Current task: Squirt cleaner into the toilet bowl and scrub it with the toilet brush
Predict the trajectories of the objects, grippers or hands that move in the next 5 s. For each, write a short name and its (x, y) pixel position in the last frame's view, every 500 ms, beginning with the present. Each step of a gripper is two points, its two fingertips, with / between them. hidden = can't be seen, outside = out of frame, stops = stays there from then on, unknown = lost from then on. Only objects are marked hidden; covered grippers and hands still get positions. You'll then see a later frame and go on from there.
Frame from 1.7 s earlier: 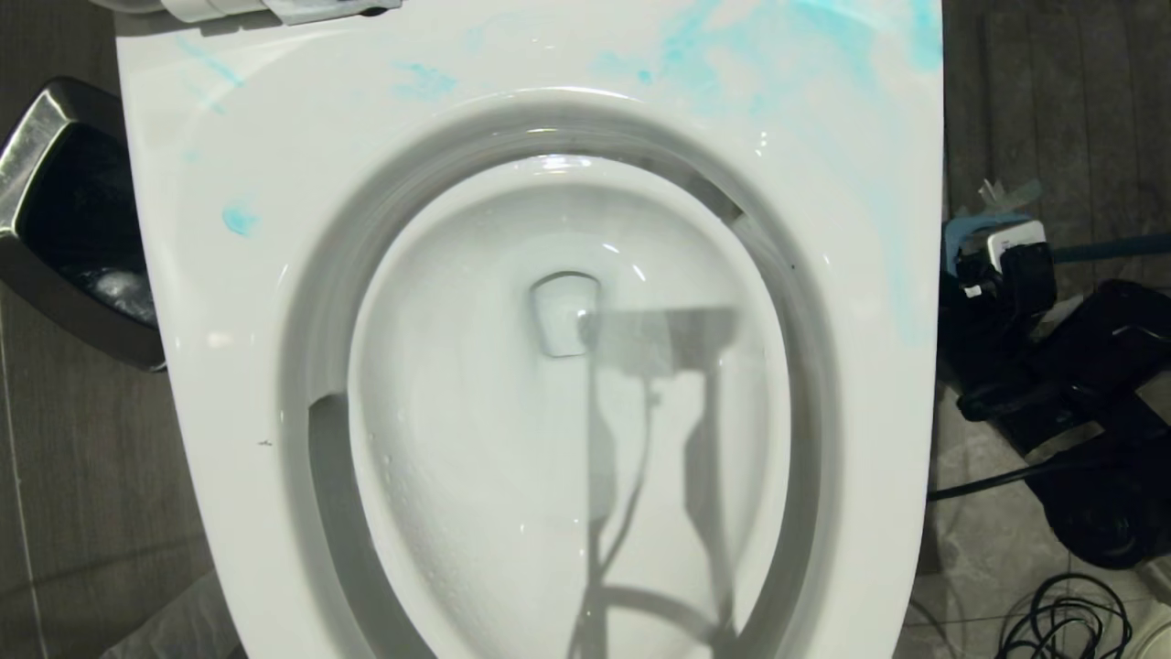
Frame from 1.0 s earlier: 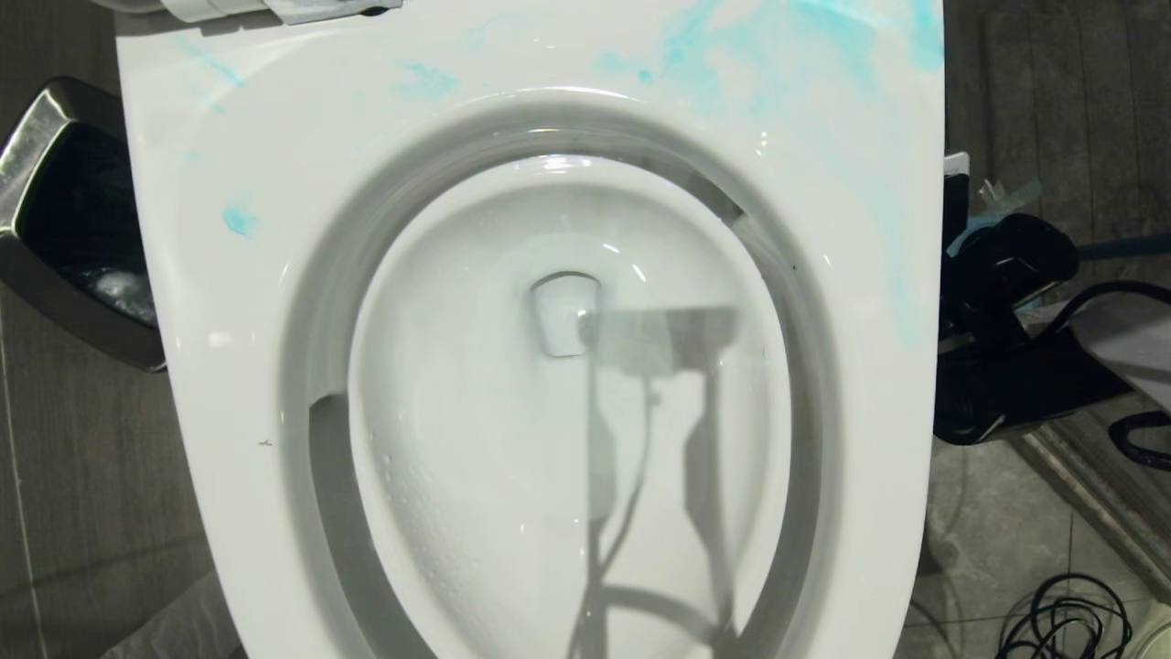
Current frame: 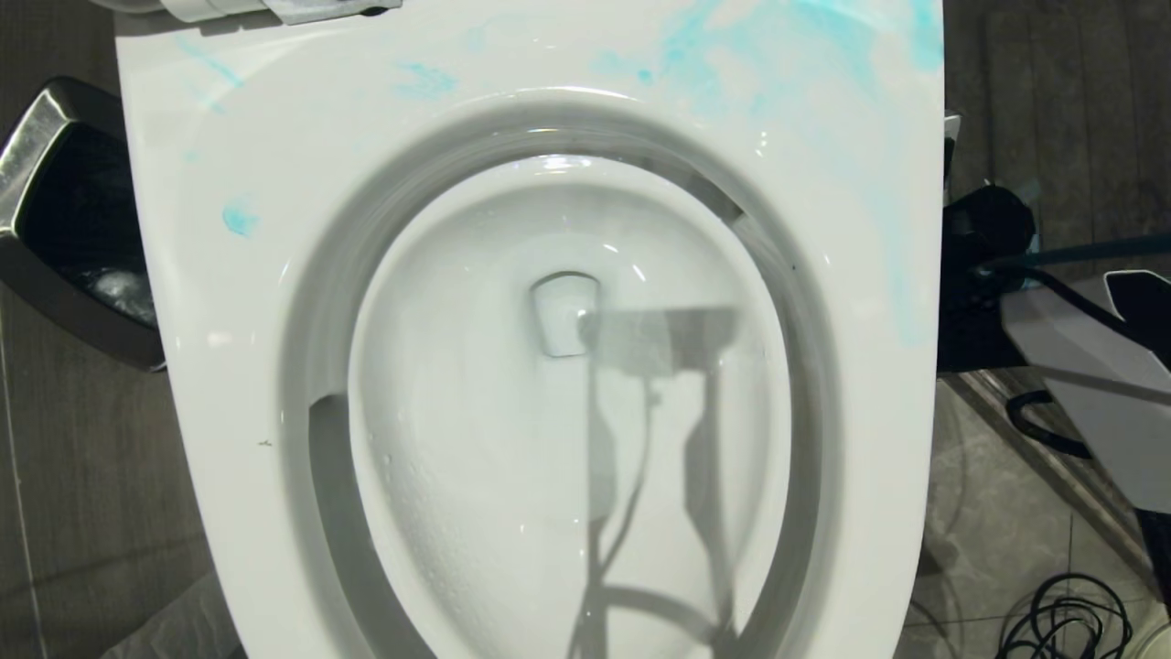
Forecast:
black robot gripper: (822, 210)/(898, 167) (817, 205)/(894, 163) (817, 204)/(894, 162) (818, 201)/(895, 159) (818, 202)/(895, 160) (816, 205)/(893, 162) (810, 216)/(883, 167) (809, 225)/(878, 172) stops

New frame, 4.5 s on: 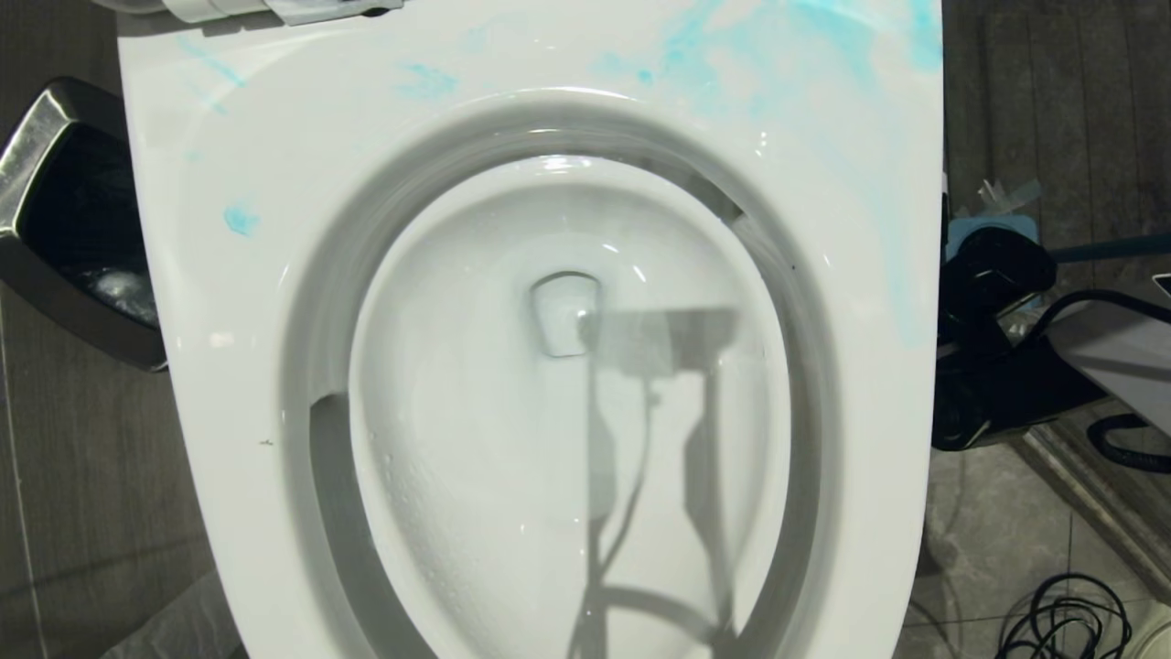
white cleaner bottle with orange cap: hidden hidden hidden hidden hidden (911, 135) hidden (1098, 68) (1153, 131) (1160, 146) (1149, 147)
black robot gripper: (814, 231)/(878, 183) (819, 221)/(878, 180) (824, 212)/(879, 177) (827, 209)/(880, 176) (844, 189)/(898, 155) (893, 128)/(949, 93) (981, 43)/(1037, 14) (1089, 22)/(1146, 13) (1134, 96)/(1168, 79) (1130, 120)/(1169, 100) (1114, 117)/(1169, 98)

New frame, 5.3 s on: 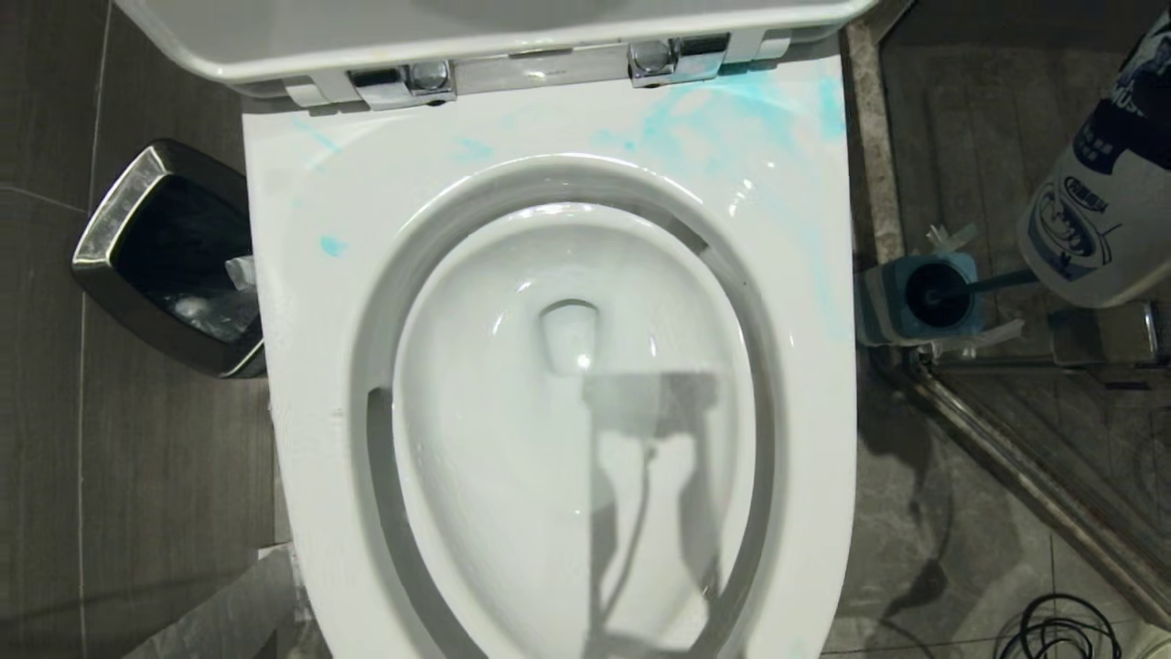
white cleaner bottle with orange cap: (1136, 143) (1100, 132) (1005, 122) (905, 112) (822, 118) (822, 118) (845, 97) (808, 76) (789, 44) (775, 49) (762, 68)
black robot gripper: (1101, 103)/(1169, 86) (1045, 94)/(1119, 72) (949, 103)/(1019, 71) (851, 114)/(915, 71) (780, 141)/(827, 79) (795, 159)/(803, 76) (823, 146)/(798, 63) (797, 131)/(758, 56) (783, 103)/(736, 26) (770, 109)/(724, 28) (758, 127)/(713, 44)

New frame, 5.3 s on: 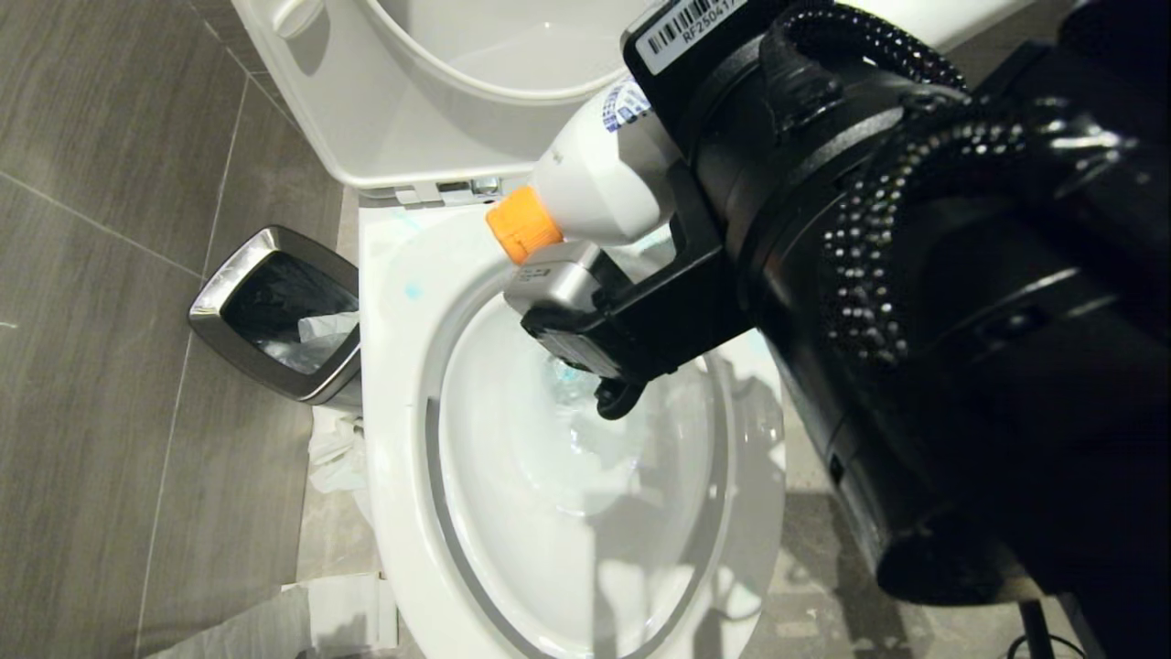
white cleaner bottle with orange cap: (754, 81) (842, 109) (920, 167) (945, 179) (971, 188) (1017, 136) (1110, 64) (1166, 14) (1056, 1) (879, 12) (804, 61)
black robot gripper: (750, 139)/(706, 55) (827, 169)/(795, 74) (886, 222)/(876, 122) (901, 227)/(916, 125) (929, 228)/(954, 135) (976, 173)/(1006, 86) (1079, 96)/(1106, 27) (1136, 36)/(1159, 0) (1029, 28)/(1035, 0) (869, 54)/(850, 2) (793, 101)/(782, 27)

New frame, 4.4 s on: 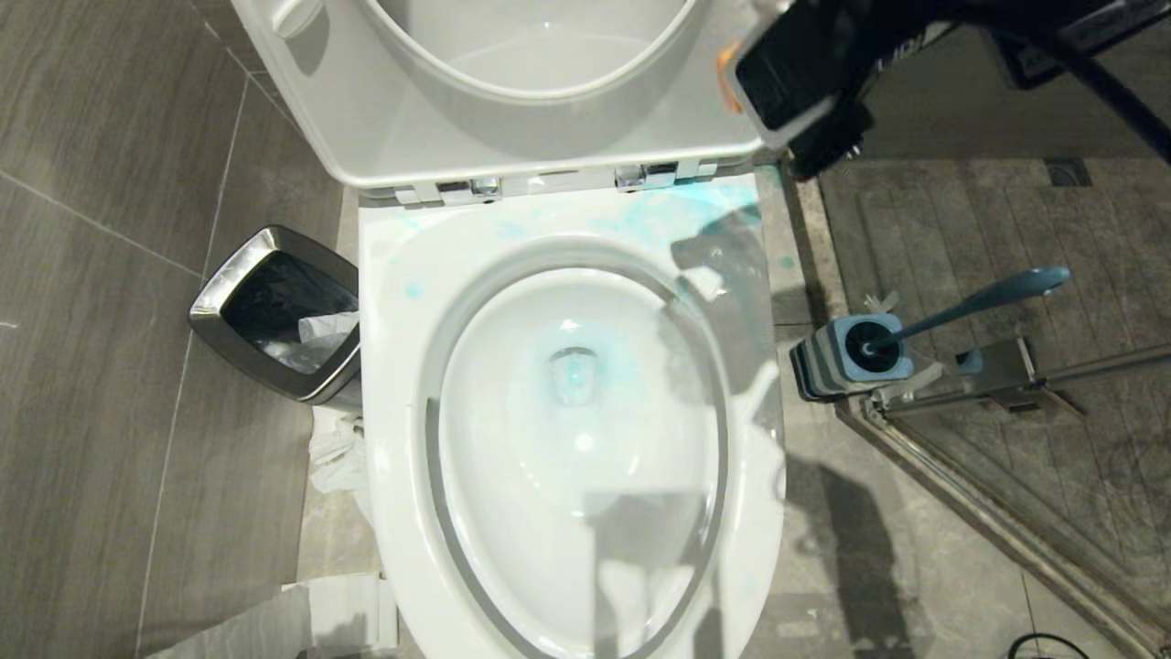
white cleaner bottle with orange cap: (897, 4) (812, 45) (772, 124) (862, 195) (1027, 218) (1052, 187) (974, 163) (941, 153) (922, 152) (904, 168) (886, 184)
black robot gripper: (886, 46)/(867, 0) (805, 87)/(786, 13) (745, 156)/(768, 79) (774, 207)/(829, 141) (937, 253)/(959, 152) (984, 205)/(1017, 118) (922, 168)/(970, 109) (889, 162)/(939, 120) (869, 161)/(920, 124) (856, 176)/(909, 144) (843, 190)/(898, 164)

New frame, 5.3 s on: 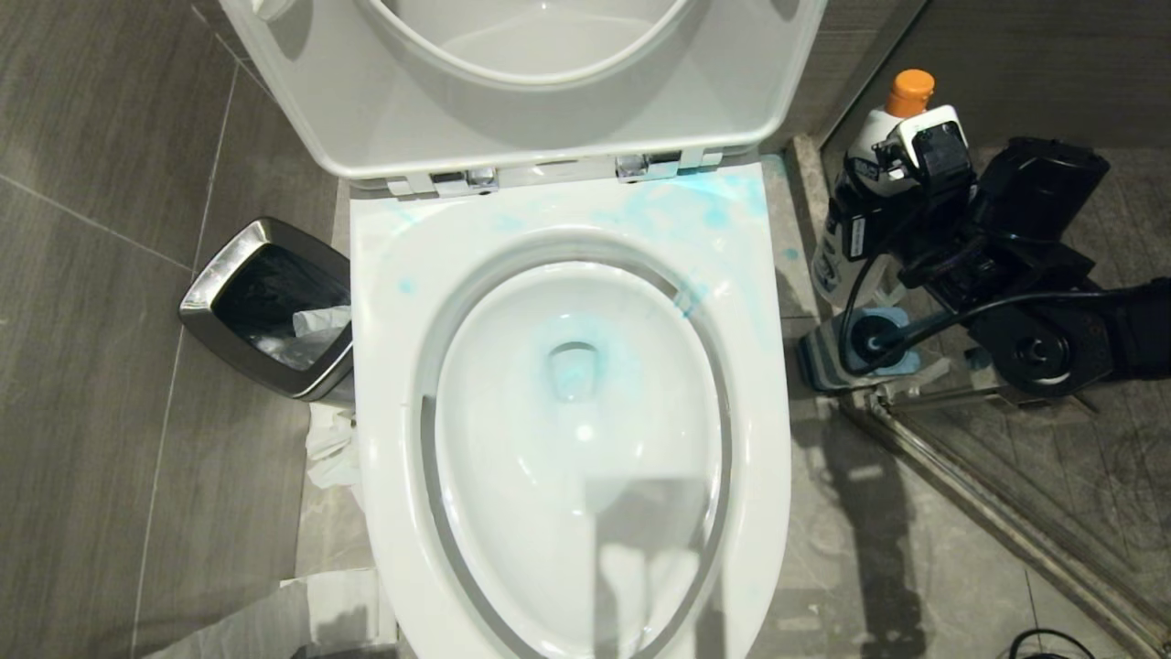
white cleaner bottle with orange cap: (873, 198) (849, 182) (814, 198) hidden hidden hidden hidden hidden hidden hidden hidden
black robot gripper: (832, 203)/(887, 178) (811, 193)/(864, 166) (783, 207)/(834, 179) (783, 209)/(834, 181) (783, 210)/(834, 183) (783, 210)/(834, 183) (777, 214)/(841, 178) (773, 218)/(843, 178) stops

